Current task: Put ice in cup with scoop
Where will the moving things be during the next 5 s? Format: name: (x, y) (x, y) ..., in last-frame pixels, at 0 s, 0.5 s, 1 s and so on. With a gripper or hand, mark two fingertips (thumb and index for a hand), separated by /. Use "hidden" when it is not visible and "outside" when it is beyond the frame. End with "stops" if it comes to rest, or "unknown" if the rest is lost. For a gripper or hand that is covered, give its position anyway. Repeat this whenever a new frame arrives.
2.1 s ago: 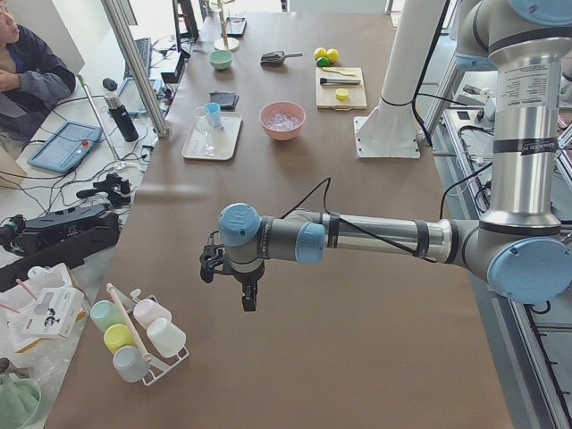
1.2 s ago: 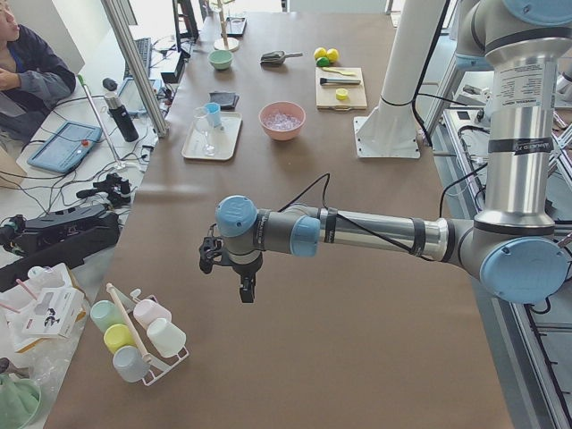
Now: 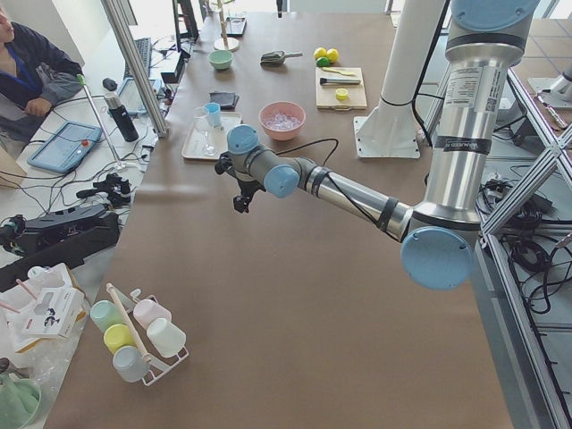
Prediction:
metal scoop: (277, 58) (277, 58) (277, 58) (277, 58) (277, 58) (277, 58) (276, 53) (275, 45) (275, 38) (280, 41) (286, 45)
person's left hand: (30, 103)/(26, 111) (32, 103)/(29, 111) (33, 104)/(30, 112) (33, 104)/(30, 112) (33, 104)/(30, 112) (33, 104)/(30, 112) (26, 95)/(22, 103) (16, 83)/(12, 90) (6, 71)/(2, 77) outside outside
robot's left gripper: (246, 210)/(262, 191) (266, 167)/(285, 155) (280, 154)/(300, 148) (279, 153)/(299, 150) (272, 149)/(292, 148) (268, 144)/(288, 143) (268, 143)/(288, 141) (269, 140)/(289, 138) (271, 143)/(291, 142) stops
robot's right gripper: (282, 23)/(282, 16) (282, 38)/(284, 31) (286, 52)/(289, 45) (292, 60)/(294, 53) (295, 64)/(297, 56) (297, 65)/(298, 60) (297, 63)/(297, 61) (295, 53)/(295, 52) (294, 44)/(292, 42) (292, 38)/(288, 36) (288, 33)/(283, 33)

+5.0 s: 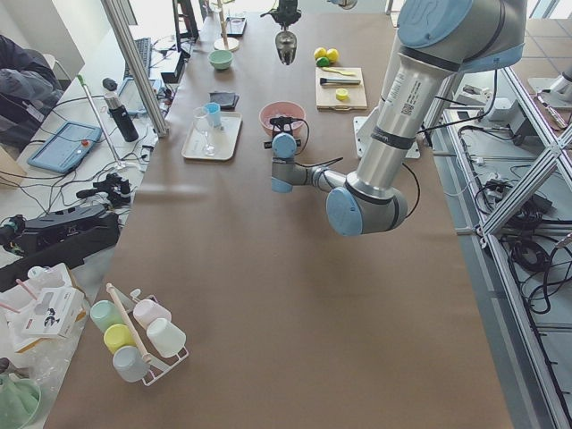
metal scoop: (286, 46) (285, 62) (283, 78) (282, 87) (280, 95) (280, 102) (282, 107) (285, 112) (284, 110) (282, 106) (280, 105)
robot's right gripper: (287, 33)/(283, 33) (281, 46)/(277, 47) (281, 58)/(276, 59) (280, 66)/(275, 67) (279, 72)/(275, 73) (278, 79)/(274, 79) (282, 86)/(277, 87) (288, 93)/(284, 93) (291, 92)/(287, 92) (289, 99)/(284, 98) (288, 101)/(284, 100)

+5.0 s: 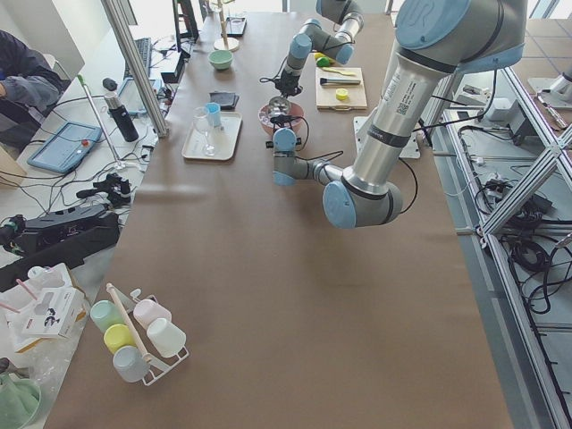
metal scoop: (280, 105) (280, 99) (280, 92) (275, 87) (263, 84) (247, 80) (236, 78) (230, 80) (224, 81) (221, 81) (219, 81)
robot's left gripper: (272, 145)/(291, 143) (272, 145)/(292, 143) (272, 145)/(292, 143) (272, 145)/(291, 144) (272, 145)/(292, 144) (272, 146)/(291, 144) (270, 147)/(290, 144) (270, 145)/(289, 142) (264, 145)/(284, 141) (258, 153)/(278, 147) (249, 179)/(268, 170)
robot's right gripper: (288, 101)/(284, 100) (289, 99)/(285, 97) (290, 92)/(286, 91) (286, 87)/(282, 85) (280, 86)/(276, 84) (265, 79)/(262, 77) (259, 73)/(257, 71) (251, 74)/(248, 72) (247, 73)/(244, 72) (242, 69)/(239, 68) (239, 68)/(236, 67)

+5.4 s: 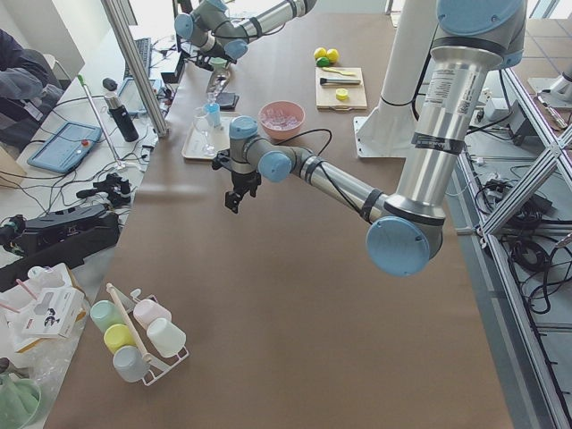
metal scoop: (218, 81) (216, 77) (215, 73) (217, 60) (225, 35) (237, 28) (250, 22) (262, 17) (269, 28) (276, 38) (279, 44)
person's left hand: outside outside outside outside (1, 37)/(0, 29) (2, 35)/(1, 26) (2, 32)/(1, 24) (3, 33)/(2, 25) (7, 55)/(3, 53) (11, 77)/(4, 81) (16, 91)/(9, 98)
robot's left gripper: (235, 212)/(251, 197) (247, 265)/(256, 240) (258, 309)/(257, 277) (262, 316)/(260, 284) (263, 321)/(261, 288) stops
robot's right gripper: (238, 67)/(235, 66) (237, 65)/(234, 64) (236, 65)/(233, 64) (235, 48)/(231, 47) (248, 28)/(245, 26) (266, 19)/(264, 17) (275, 21)/(275, 19) (285, 28)/(286, 27) (296, 36)/(296, 35) (302, 46)/(302, 44) (301, 52)/(301, 50)

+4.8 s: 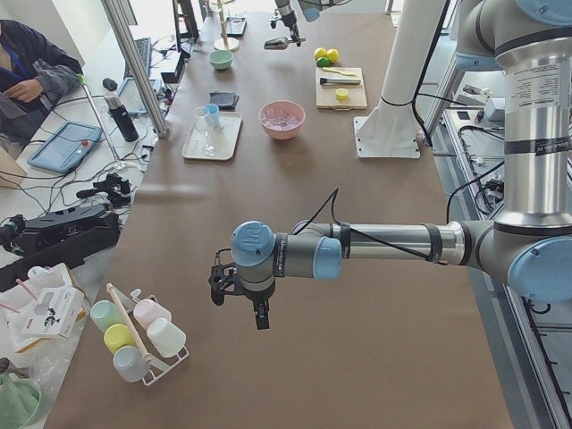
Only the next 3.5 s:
person's left hand: (13, 88)/(4, 95) (20, 94)/(13, 101) (28, 100)/(22, 108) (31, 102)/(26, 110) (32, 102)/(27, 110) (32, 103)/(28, 111) (39, 98)/(34, 105) (46, 93)/(41, 100)
robot's right gripper: (301, 50)/(302, 48) (300, 52)/(301, 50) (300, 54)/(300, 52) (297, 57)/(297, 53) (294, 55)/(294, 48) (282, 34)/(284, 26) (281, 2)/outside (293, 3)/outside

